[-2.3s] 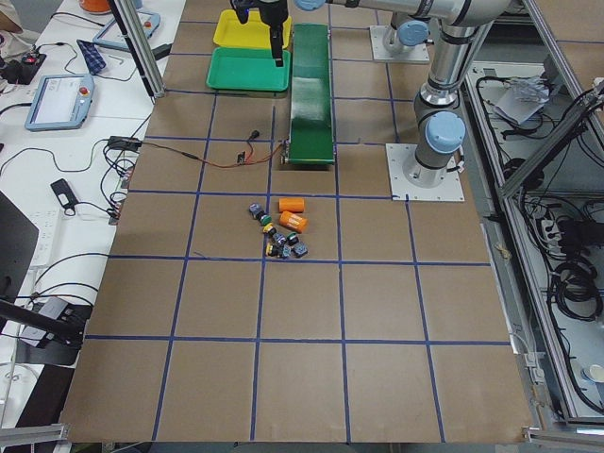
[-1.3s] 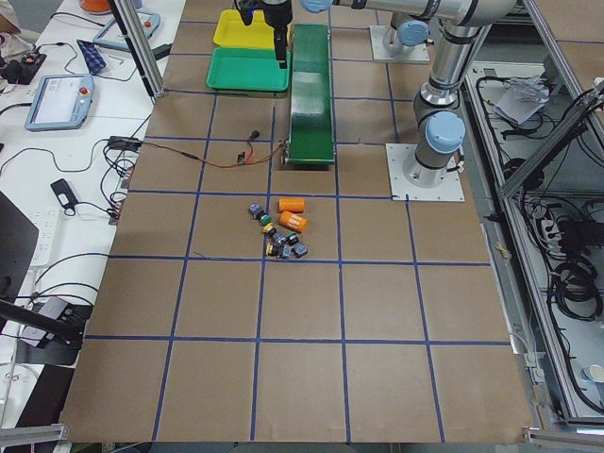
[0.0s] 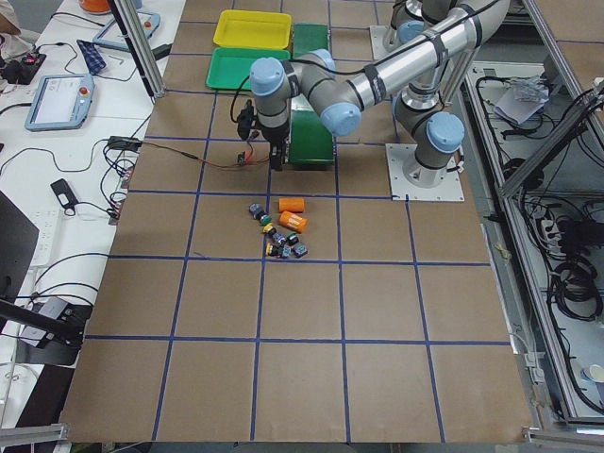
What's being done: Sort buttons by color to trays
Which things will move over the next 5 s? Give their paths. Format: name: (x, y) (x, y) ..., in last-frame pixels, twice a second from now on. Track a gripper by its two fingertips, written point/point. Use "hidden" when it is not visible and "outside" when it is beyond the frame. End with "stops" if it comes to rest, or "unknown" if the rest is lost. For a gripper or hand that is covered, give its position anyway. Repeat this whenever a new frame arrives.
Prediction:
plain orange cylinder: (292, 205) (292, 205) (292, 203) (291, 189) (289, 162) (288, 134) (295, 128) (303, 124) (311, 120) (312, 116) (312, 112)
robot's left gripper: (279, 169)/(282, 146) (287, 204)/(290, 182) (293, 211)/(294, 189) (294, 206)/(295, 195) (286, 176)/(287, 164) (286, 140)/(291, 129) (297, 134)/(308, 128) (298, 116)/(311, 114) (306, 117)/(320, 115) (302, 118)/(325, 114) (287, 134)/(310, 127)

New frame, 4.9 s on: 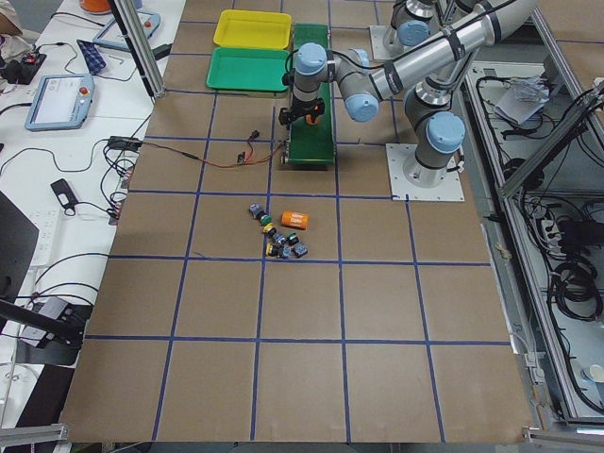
plain orange cylinder: (312, 112) (312, 109) (312, 105) (311, 101) (311, 97) (311, 94) (311, 90) hidden hidden hidden hidden
orange cylinder with white print: (294, 220) (294, 220) (294, 220) (295, 219) (295, 218) (295, 217) (294, 181) (298, 153) (307, 136) (314, 122) (314, 118)
robot's left gripper: (288, 130)/(311, 123) (288, 175)/(306, 159) (286, 207)/(299, 187) (292, 220)/(303, 199) (289, 228)/(301, 207) (289, 222)/(297, 210) (285, 193)/(295, 184) (290, 143)/(303, 140) (305, 121)/(318, 121) (303, 122)/(326, 119) (289, 130)/(310, 120)

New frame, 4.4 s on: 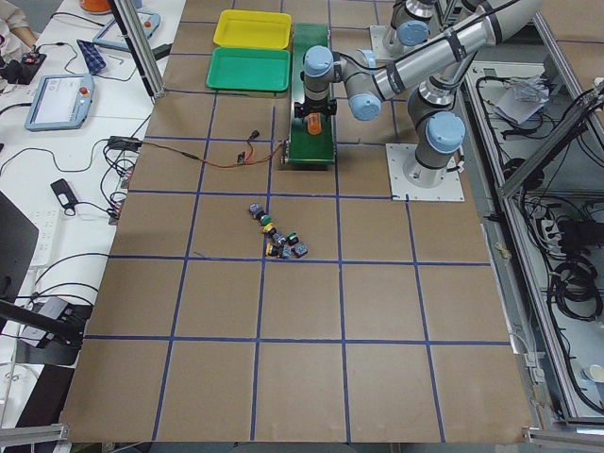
plain orange cylinder: hidden hidden hidden (311, 73) (311, 70) (311, 67) (311, 64) (311, 61) (311, 59) (311, 56) (311, 53)
orange cylinder with white print: (314, 123) (314, 119) (314, 115) (313, 112) (313, 108) (313, 104) (313, 101) (313, 98) (313, 95) hidden hidden
green mushroom push button: (260, 214) (260, 214) (260, 214) (260, 214) (260, 214) (260, 214) (259, 214) (259, 212) (258, 211) (260, 189) (265, 150)
robot's left gripper: (305, 122)/(324, 120) (294, 125)/(315, 117) (280, 146)/(300, 133) (271, 173)/(288, 156) (268, 194)/(282, 175) (261, 208)/(275, 188) (257, 217)/(270, 197) (254, 221)/(267, 203) (258, 222)/(265, 211) (257, 202)/(263, 196) (264, 159)/(272, 154)

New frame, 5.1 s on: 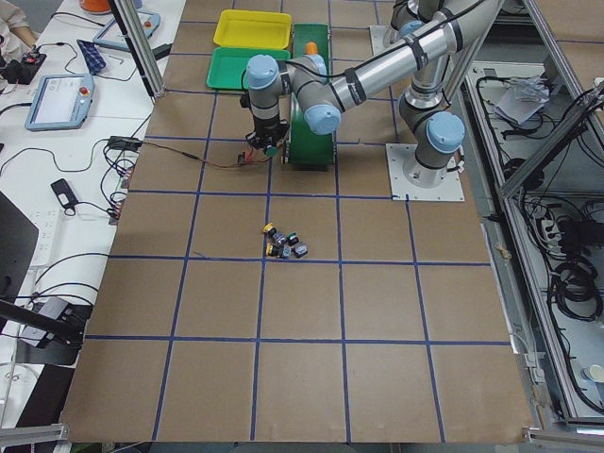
plain orange cylinder: (311, 53) hidden hidden hidden hidden (311, 39) (311, 37) (311, 34) (311, 31) (311, 29) (311, 26)
green mushroom push button: (266, 144) (285, 132) (305, 119) (315, 111) (315, 107) (315, 104) (315, 101) (315, 98) (315, 95) hidden hidden
yellow push button, dark body: (274, 234) (274, 234) (274, 234) (274, 234) (274, 234) (274, 234) (274, 234) (274, 234) (274, 233) (281, 211) (292, 171)
robot's left gripper: (266, 152)/(274, 148) (292, 118)/(300, 117) (308, 111)/(317, 110) (300, 113)/(322, 110) (279, 150)/(302, 142) (276, 200)/(296, 186) (264, 229)/(285, 214) (265, 244)/(284, 229) (274, 240)/(282, 234) (273, 222)/(281, 217) (278, 167)/(286, 164)

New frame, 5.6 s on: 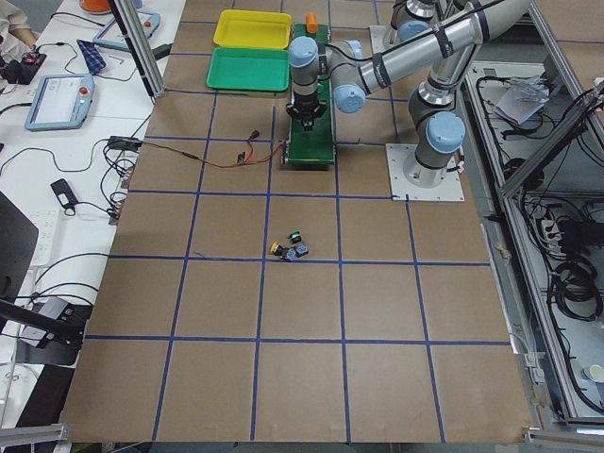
orange cylinder with white print: hidden hidden hidden hidden (312, 43) (312, 41) (312, 38) (312, 36) (312, 33) (312, 30) hidden
yellow push button, dark body: (307, 120) (313, 119) (313, 116) (313, 113) (313, 110) (313, 107) (313, 104) (313, 100) hidden hidden hidden
green push button with silver ring: (298, 243) (298, 243) (298, 243) (298, 243) (298, 243) (298, 243) (299, 238) (296, 225) (299, 177) (302, 129) hidden
robot's left gripper: (303, 125)/(312, 124) (304, 120)/(322, 119) (285, 142)/(309, 136) (285, 195)/(305, 182) (287, 227)/(308, 212) (291, 244)/(311, 230) (294, 242)/(307, 234) (290, 226)/(300, 221) (283, 177)/(294, 174) (297, 132)/(308, 132) (303, 128)/(317, 128)
robot's right gripper: outside (299, 0)/outside (298, 5)/(319, 3) (297, 11)/(318, 9) (296, 15)/(317, 13) (298, 18)/(319, 15) (304, 25)/(324, 22) (303, 32)/(324, 29) (304, 44)/(324, 42) (304, 48)/(323, 45) (299, 49)/(318, 47)

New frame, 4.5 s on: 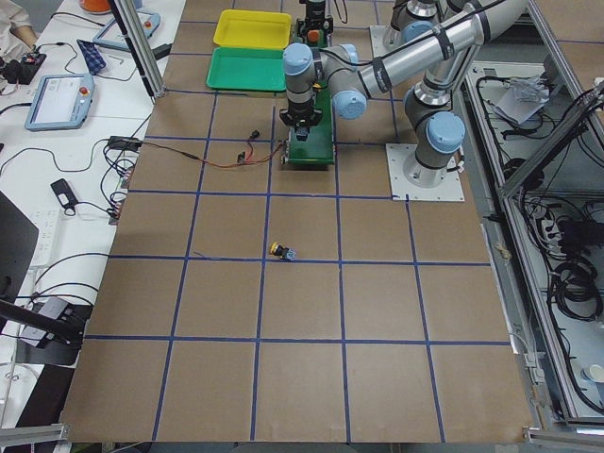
orange cylinder with white print: (312, 30) hidden hidden hidden (309, 22) (305, 21) (301, 20) (297, 19) (297, 20) (297, 21) hidden
green mushroom push button: hidden hidden (312, 55) (308, 51) (301, 47) (283, 53) (265, 59) (247, 66) stops
yellow push button, dark body: hidden hidden hidden hidden (313, 82) (313, 79) (313, 76) (313, 74) (313, 71) (313, 68) (313, 66)
green push button with silver ring: (302, 128) hidden hidden hidden (310, 120) (310, 116) (310, 113) (310, 110) hidden hidden hidden
yellow push button, blue base: (282, 252) (282, 252) (282, 252) (282, 252) (282, 252) (282, 250) (282, 248) (282, 245) (285, 194) (290, 153) (299, 144)
robot's left gripper: (297, 132)/(308, 131) (303, 128)/(317, 128) (283, 143)/(307, 139) (272, 186)/(296, 175) (271, 234)/(290, 217) (277, 256)/(291, 234) (280, 259)/(291, 242) (281, 250)/(288, 241) (275, 202)/(285, 195) (292, 145)/(303, 143) (309, 129)/(320, 128)
robot's right gripper: (304, 48)/(323, 45) (299, 49)/(318, 47) (297, 52)/(315, 50) (301, 53)/(309, 52) (295, 45)/(304, 44) (272, 35)/(281, 36) (251, 39)/(260, 40) (243, 43)/(259, 45) (250, 32)/(271, 33) (283, 24)/(304, 23) (297, 31)/(318, 29)

